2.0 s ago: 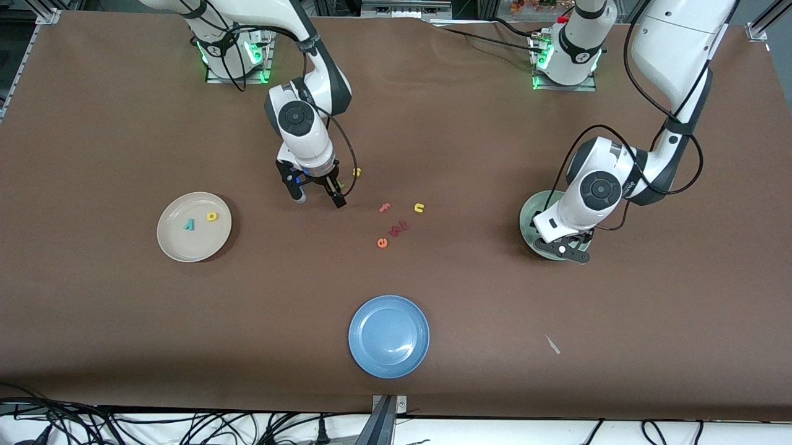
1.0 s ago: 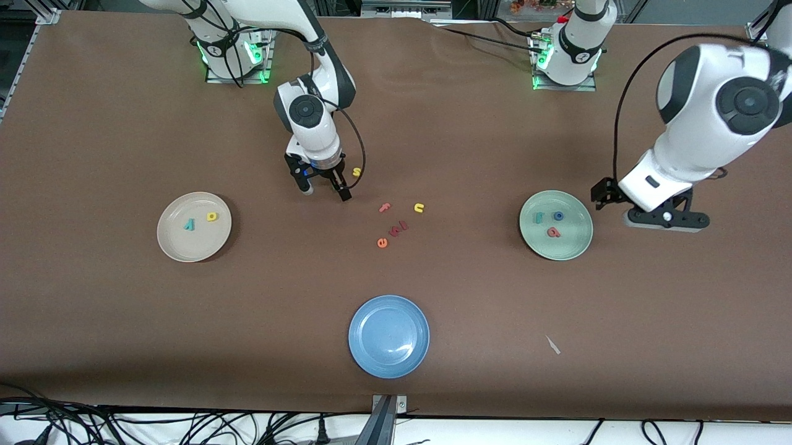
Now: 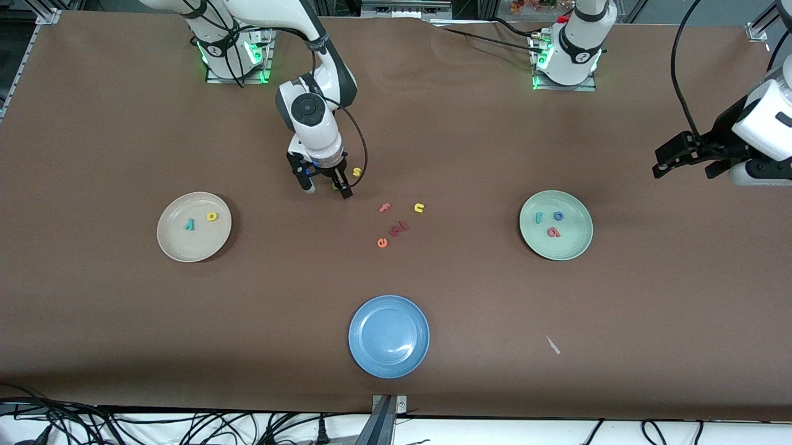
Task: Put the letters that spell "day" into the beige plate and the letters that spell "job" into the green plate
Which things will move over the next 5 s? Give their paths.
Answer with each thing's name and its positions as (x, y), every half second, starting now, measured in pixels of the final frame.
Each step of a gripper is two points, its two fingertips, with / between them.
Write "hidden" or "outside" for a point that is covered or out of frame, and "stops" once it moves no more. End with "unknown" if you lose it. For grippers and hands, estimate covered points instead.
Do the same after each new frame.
green letter y: (337, 187) (337, 187) (337, 187) (337, 187) (337, 187) hidden hidden hidden hidden hidden (208, 236)
robot's left gripper: (655, 173)/(704, 173) (645, 157)/(694, 159) (643, 149)/(690, 154) (654, 148)/(703, 153) (657, 148)/(707, 153) (661, 149)/(711, 155) (664, 143)/(715, 151) (667, 157)/(720, 168) (681, 149)/(737, 159) (674, 152)/(729, 161) (665, 155)/(719, 165)
robot's right gripper: (336, 176)/(347, 196) (335, 178)/(345, 196) (336, 181)/(343, 195) (337, 185)/(341, 193) (337, 185)/(341, 192) (337, 183)/(341, 190) (300, 183)/(307, 189) (252, 197)/(261, 200) (209, 208)/(219, 210) (194, 220)/(211, 223) (191, 213)/(226, 220)

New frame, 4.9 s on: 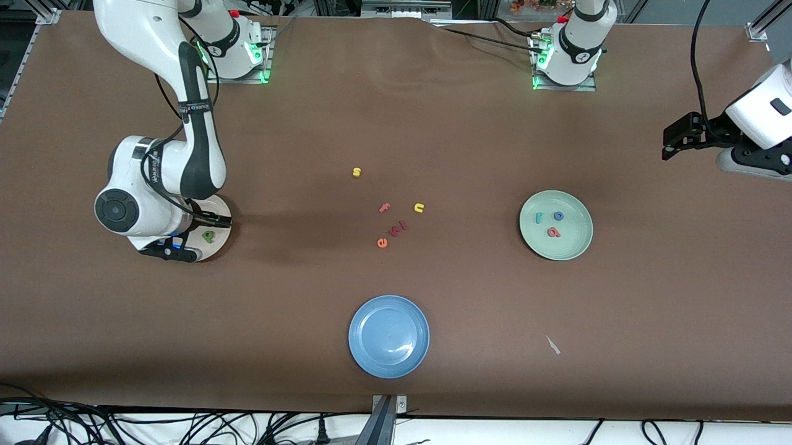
robot's left gripper: (666, 155)/(720, 164) (666, 148)/(720, 157) (670, 139)/(724, 148) (661, 136)/(715, 145) (667, 134)/(721, 143) (668, 135)/(722, 143) (664, 137)/(718, 145) (659, 138)/(712, 147) stops
robot's right gripper: (190, 215)/(224, 221) (215, 203)/(250, 213) (224, 201)/(260, 210) (212, 199)/(250, 205) (172, 197)/(212, 197) (154, 189)/(197, 187) (134, 170)/(177, 170) (121, 163)/(165, 164) (107, 164)/(151, 157) (99, 164)/(144, 156) (94, 164)/(141, 159)

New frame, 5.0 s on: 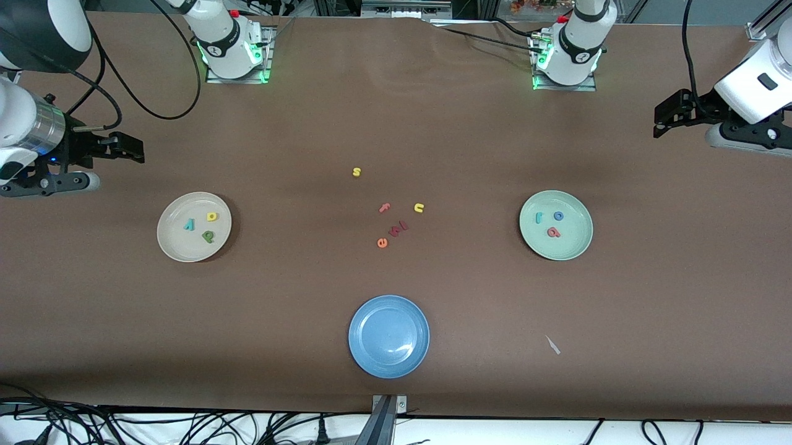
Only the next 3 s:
robot's right gripper: (95, 164)/(141, 159) (88, 171)/(136, 166) (78, 170)/(125, 167) stops

